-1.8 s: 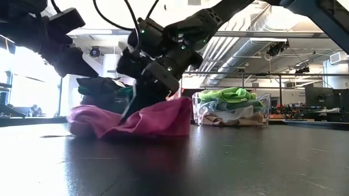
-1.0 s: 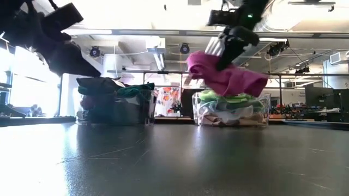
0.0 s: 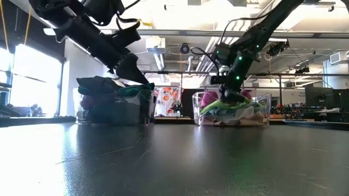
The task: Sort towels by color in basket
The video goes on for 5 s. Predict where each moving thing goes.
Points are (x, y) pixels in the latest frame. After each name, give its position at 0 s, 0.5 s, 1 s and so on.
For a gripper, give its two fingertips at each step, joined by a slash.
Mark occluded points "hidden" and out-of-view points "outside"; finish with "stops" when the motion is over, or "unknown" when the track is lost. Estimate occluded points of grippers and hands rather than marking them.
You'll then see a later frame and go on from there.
pink towel: (226, 100) (229, 95) (229, 94) (233, 99) (235, 99) (234, 95) (234, 95) (235, 95) stops
clear basket of light-colored towels: (232, 109) (237, 109) (237, 109) (240, 109) (241, 109) (241, 109) (241, 109) (242, 109) stops
left gripper: (149, 83)/(147, 84) (151, 89)/(148, 91) (151, 89)/(148, 91) (151, 89)/(148, 91) (151, 89)/(148, 91) (143, 90)/(141, 91) (134, 103)/(130, 105) (131, 108)/(127, 110) (131, 100)/(128, 102) (134, 72)/(131, 76) (134, 69)/(132, 72)
right gripper: (224, 103)/(232, 105) (222, 94)/(227, 94) (208, 83)/(214, 85) (225, 95)/(232, 101) (223, 95)/(230, 100) (228, 77)/(236, 79) (232, 96)/(237, 98) (230, 106)/(238, 108) (234, 87)/(241, 92) (257, 43)/(271, 63) (279, 38)/(293, 64)

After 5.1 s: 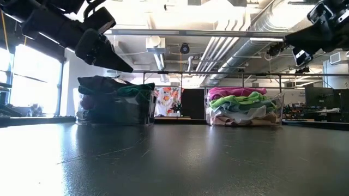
left gripper: (134, 70)/(131, 72) (143, 42)/(140, 48) (122, 41)/(117, 53) (101, 39)/(95, 58) (80, 37)/(72, 63) (84, 44)/(71, 66) (87, 48)/(70, 68) stops
right gripper: (283, 39)/(298, 66) (280, 52)/(296, 76) (280, 52)/(296, 77) (280, 52)/(296, 77) (280, 52)/(297, 77) (280, 52)/(296, 77) (280, 52)/(296, 76) (279, 53)/(295, 74) stops

